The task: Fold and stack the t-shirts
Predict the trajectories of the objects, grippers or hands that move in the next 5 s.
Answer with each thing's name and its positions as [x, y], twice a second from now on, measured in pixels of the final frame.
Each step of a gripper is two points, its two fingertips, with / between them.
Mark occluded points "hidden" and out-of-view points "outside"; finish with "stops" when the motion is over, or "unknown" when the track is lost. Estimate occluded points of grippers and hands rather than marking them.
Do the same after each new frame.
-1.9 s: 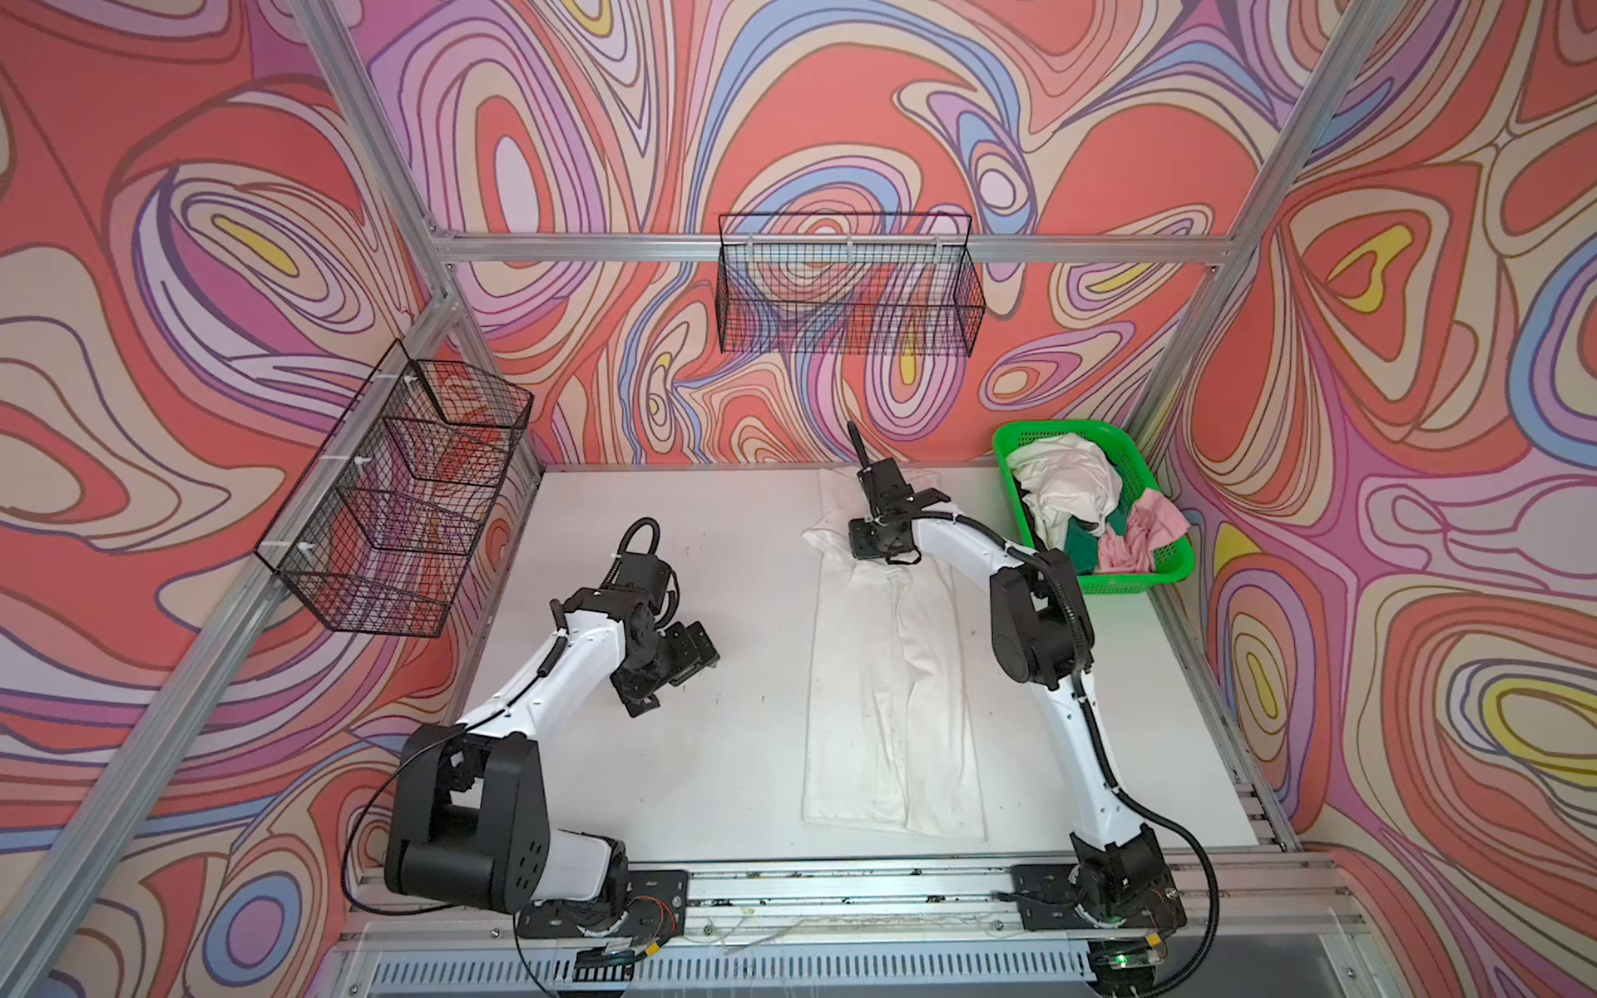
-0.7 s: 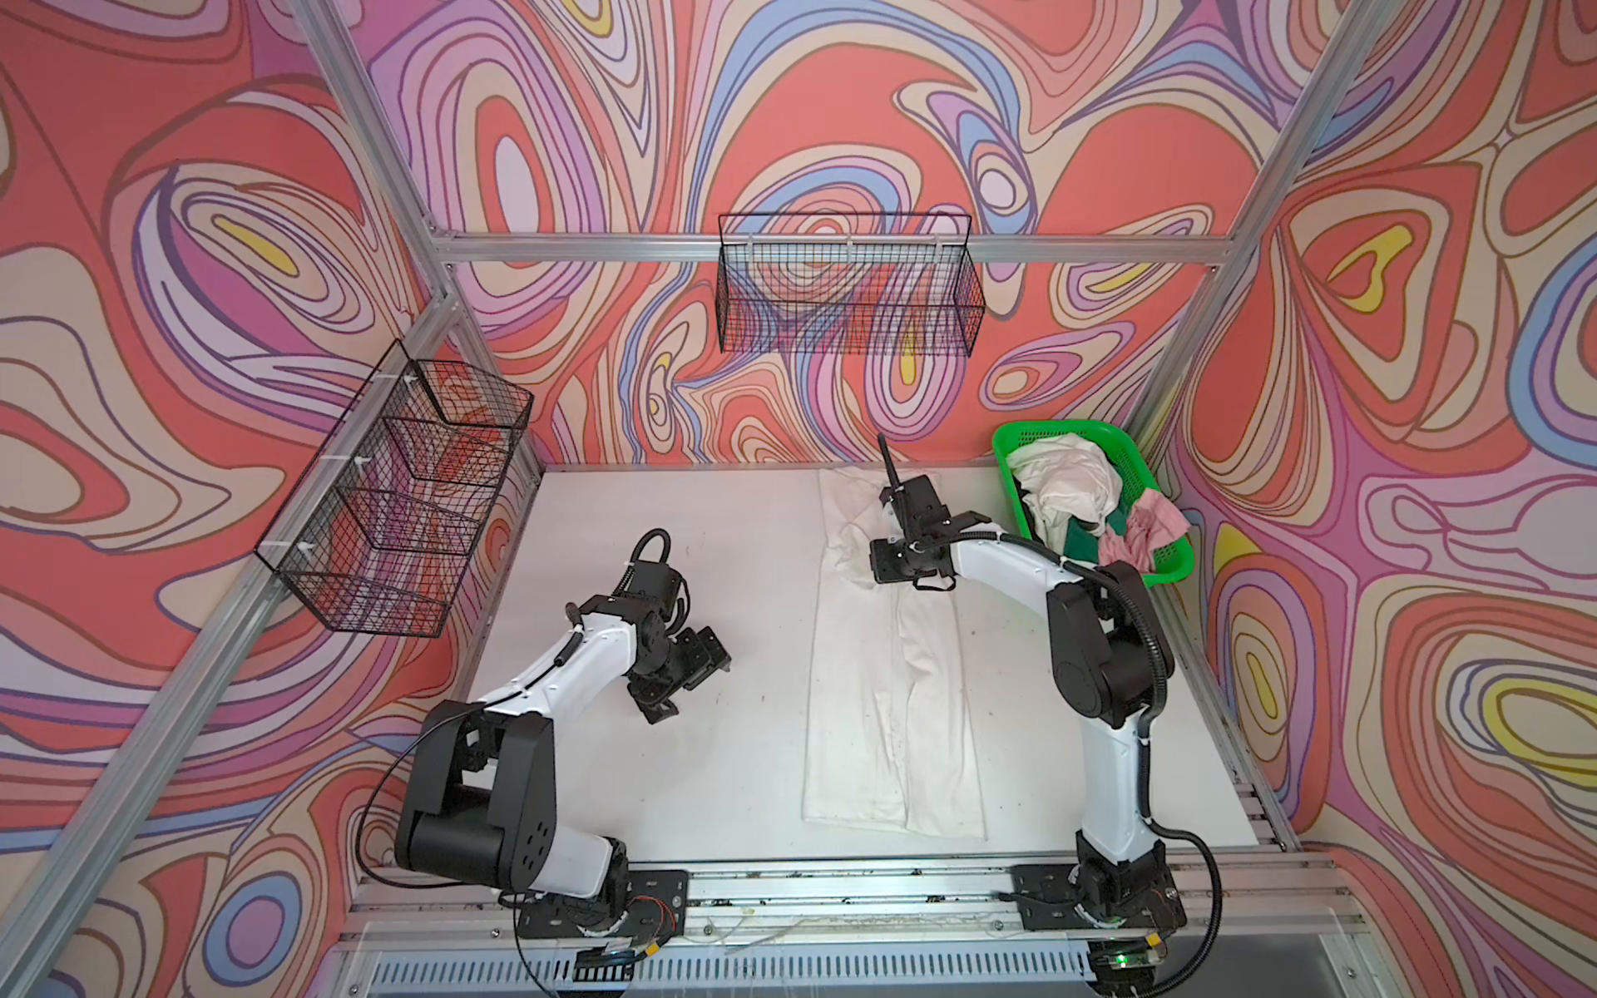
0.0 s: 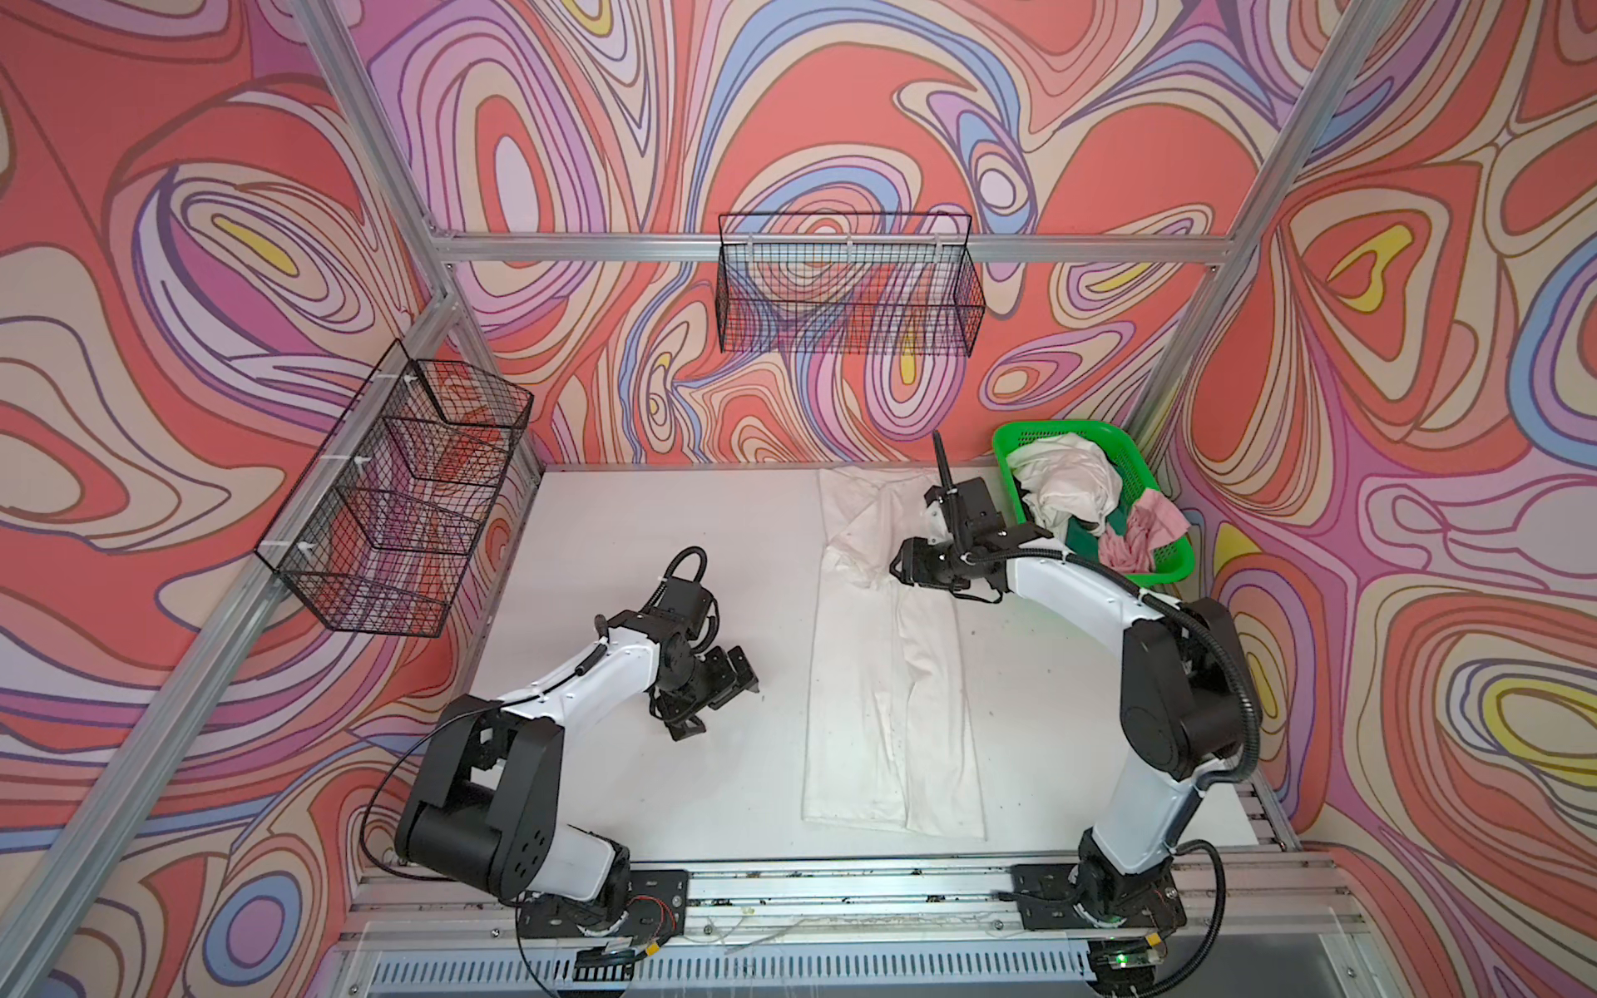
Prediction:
white t-shirt with black print: [891, 659] [891, 659] [891, 659] [891, 659] [891, 659] [887, 651] [886, 607] [886, 588] [886, 576] stops
robot's left gripper: [707, 727]/[757, 691] [736, 772]/[789, 742] [758, 809]/[808, 788] [787, 815]/[829, 799] [808, 814]/[825, 808] [819, 798]/[821, 797] [817, 727]/[819, 726] [828, 636]/[829, 635] [831, 593]/[833, 592] [831, 590]/[836, 587] [815, 579]/[840, 562]
robot's right gripper: [891, 570]/[916, 573] [945, 687]/[983, 697] [956, 787]/[994, 796] [967, 825]/[994, 832] [969, 829]/[973, 830] [957, 793]/[957, 793] [968, 703]/[968, 703] [958, 625]/[958, 625] [954, 585]/[954, 585] [948, 582]/[948, 582] [938, 571]/[948, 577]

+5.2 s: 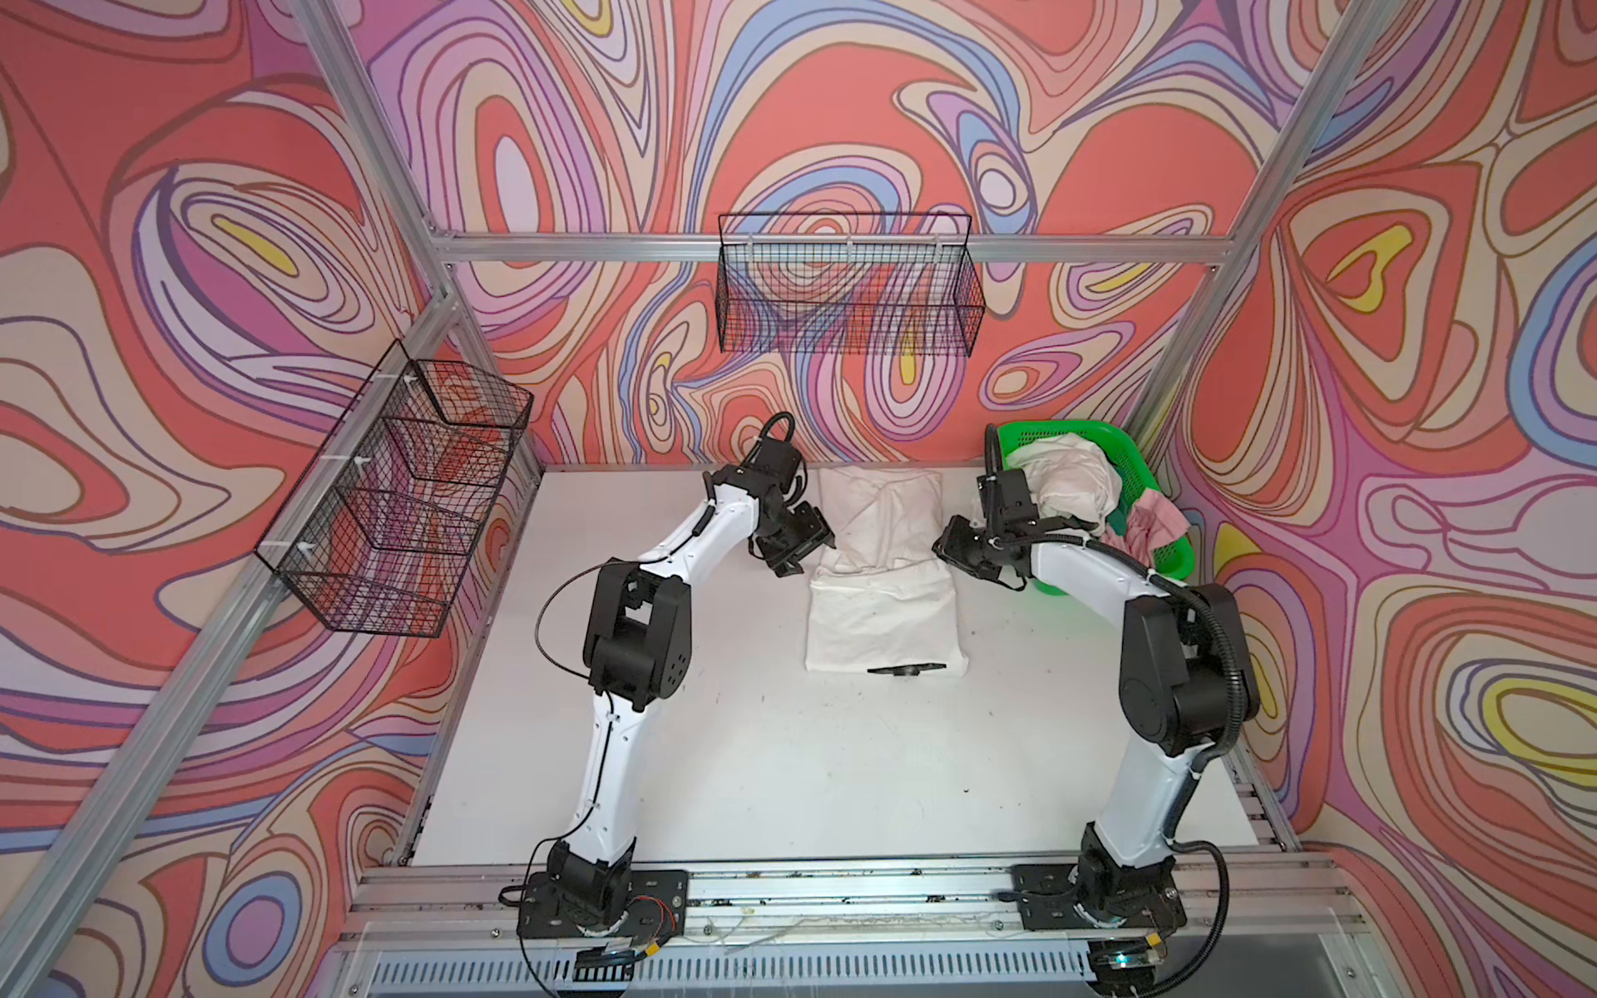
white t-shirt with black print: [886, 571] [886, 571] [886, 571] [886, 571] [886, 571] [881, 606] [863, 630] [861, 606] stops
robot's left gripper: [806, 569]/[837, 546] [785, 578]/[829, 547] [783, 679]/[829, 652] [804, 675]/[834, 657] [818, 670]/[831, 662] [816, 705]/[817, 704] [799, 731]/[801, 730] [794, 626]/[796, 625] [808, 586]/[809, 585] [806, 578]/[807, 577] [796, 572]/[802, 566]
robot's right gripper: [935, 547]/[951, 556] [902, 573]/[920, 582] [941, 639]/[975, 654] [944, 663]/[968, 675] [945, 661]/[953, 665] [951, 696]/[951, 696] [953, 713]/[953, 713] [934, 590]/[934, 590] [928, 562]/[928, 562] [918, 554]/[918, 554] [911, 550]/[911, 550]

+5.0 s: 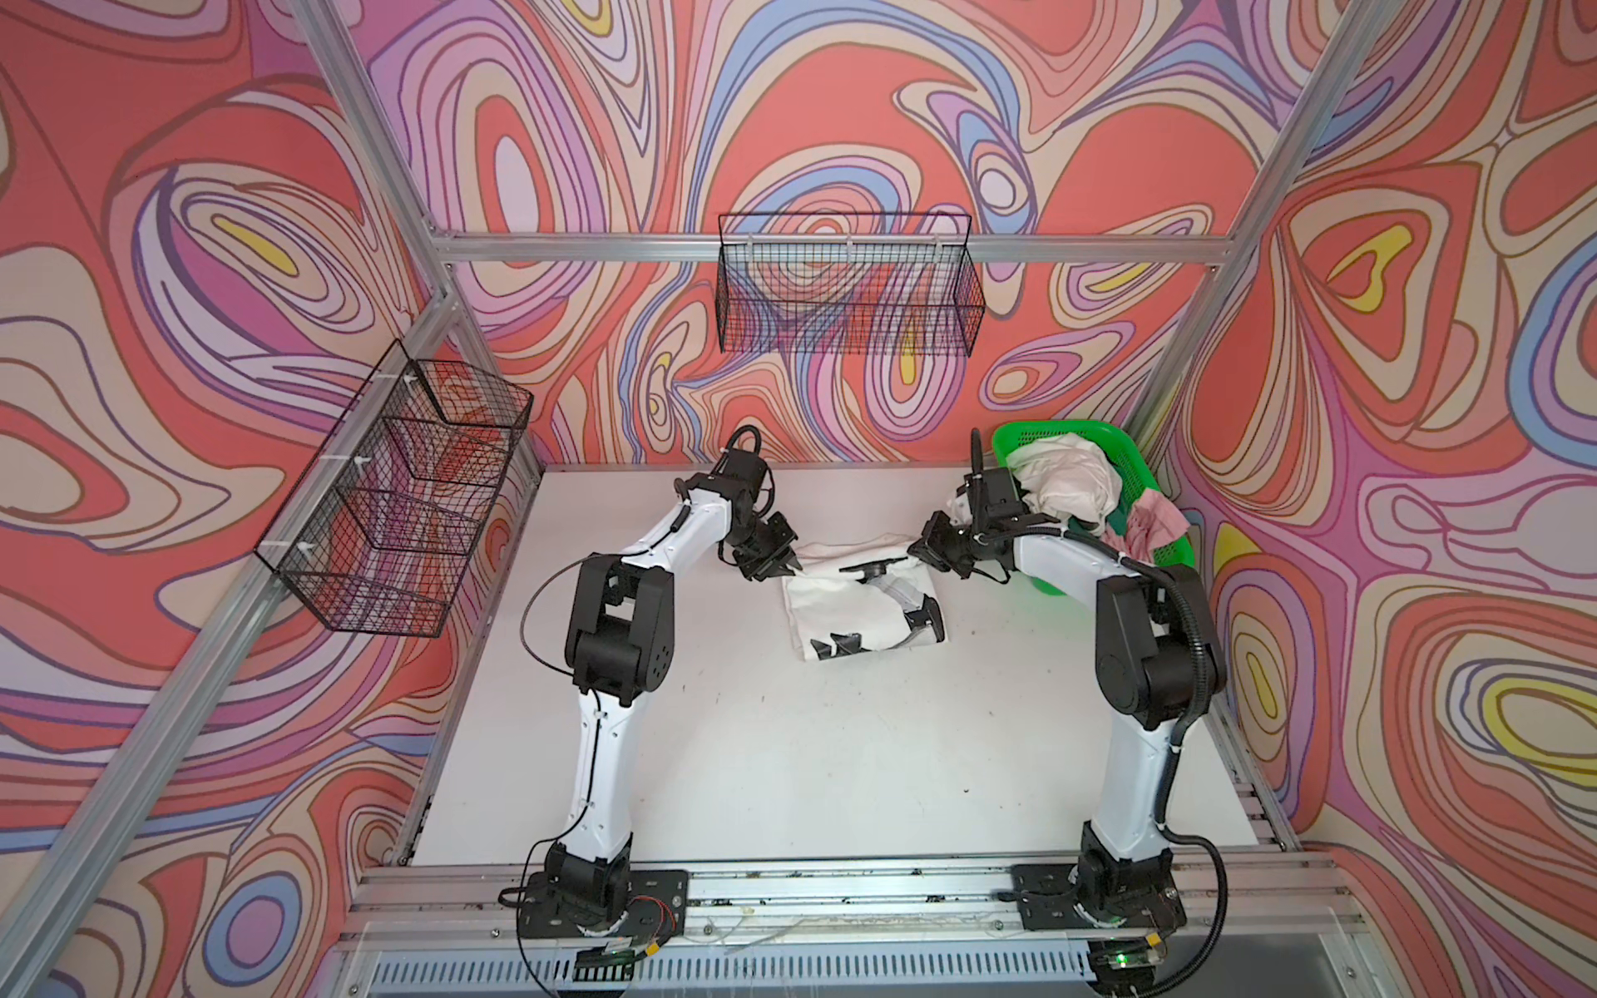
white t-shirt with black print: [861, 599] [861, 596] [862, 596] [866, 596] [868, 595] [869, 594] [853, 594] [796, 603] [662, 637] [588, 654] [570, 656]
robot's left gripper: [796, 572]/[802, 566] [785, 558]/[808, 535] [834, 572]/[859, 547] [832, 600]/[857, 577] [854, 640]/[880, 617] [834, 642]/[861, 618] [793, 589]/[825, 566] [687, 616]/[723, 590] [577, 649]/[625, 616] [568, 672]/[618, 639] [564, 672]/[615, 638]
robot's right gripper: [911, 550]/[911, 550] [903, 513]/[922, 531] [892, 533]/[893, 534] [893, 537]/[906, 548] [890, 579]/[905, 593] [896, 576]/[919, 592] [888, 574]/[924, 587] [835, 595]/[859, 598] [693, 636]/[718, 635] [636, 651]/[664, 652] [614, 658]/[649, 656]

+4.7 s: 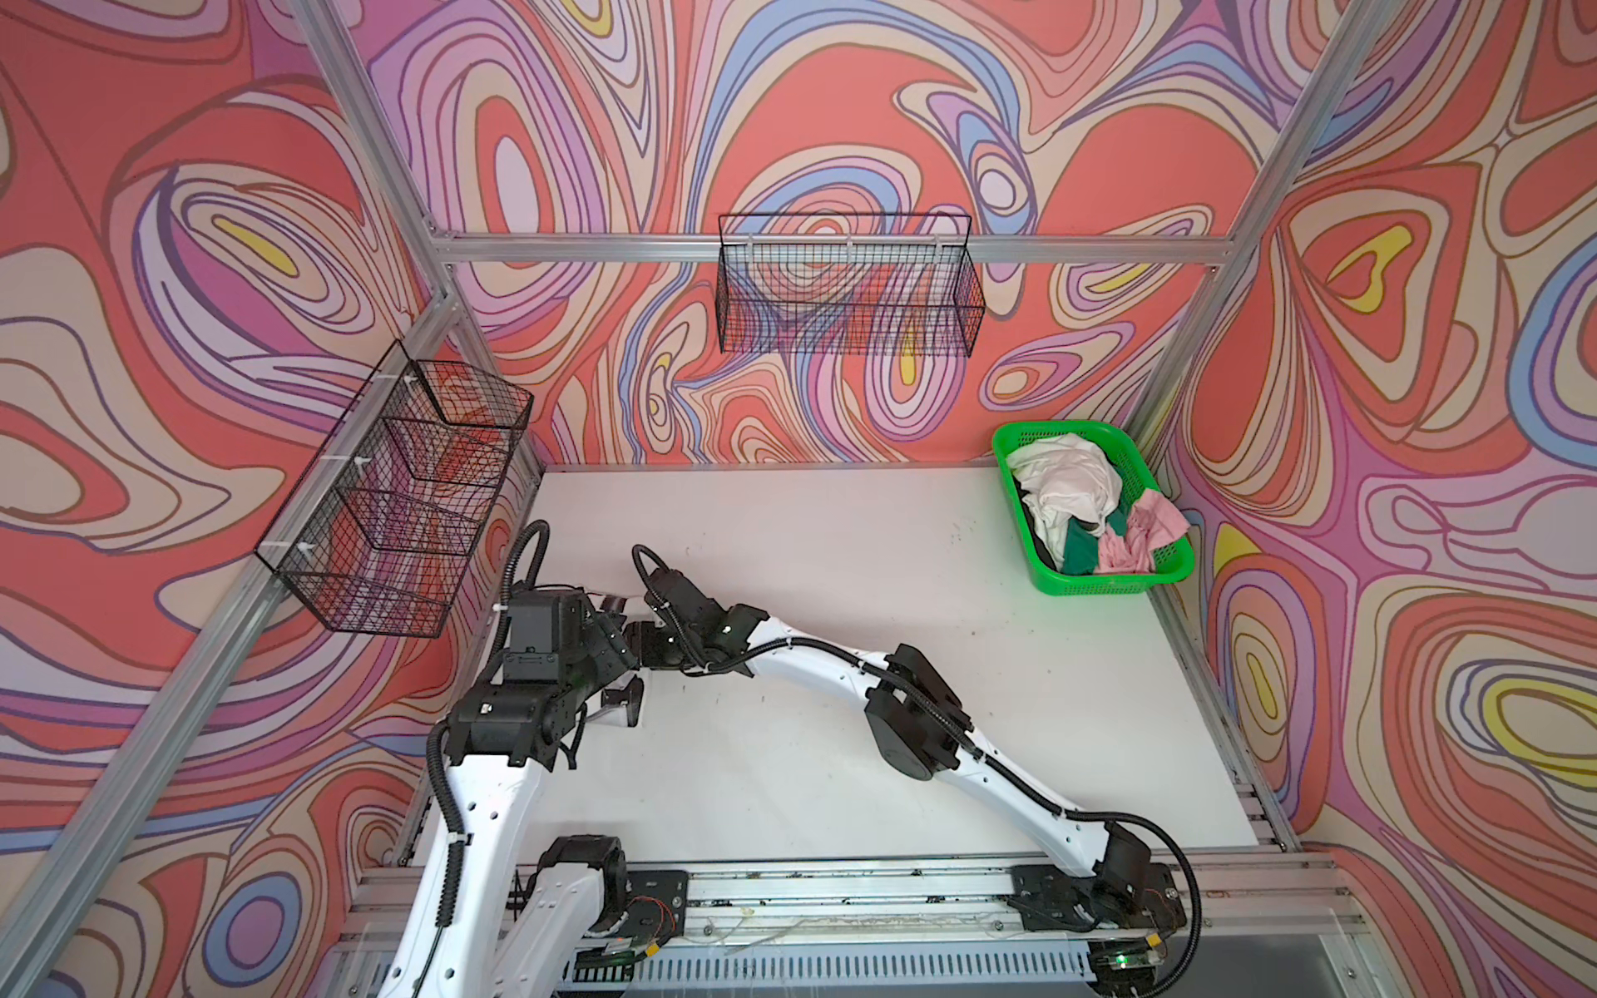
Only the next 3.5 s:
robot's left gripper: [566, 672]/[616, 638] [559, 674]/[621, 634] [574, 654]/[637, 622] [583, 650]/[644, 633] [580, 622]/[642, 608] [592, 613]/[653, 603] stops
robot's right gripper: [614, 656]/[645, 657] [667, 649]/[718, 646] [985, 495]/[1047, 512] [1026, 595]/[1086, 609] [1022, 581]/[1079, 595] stops

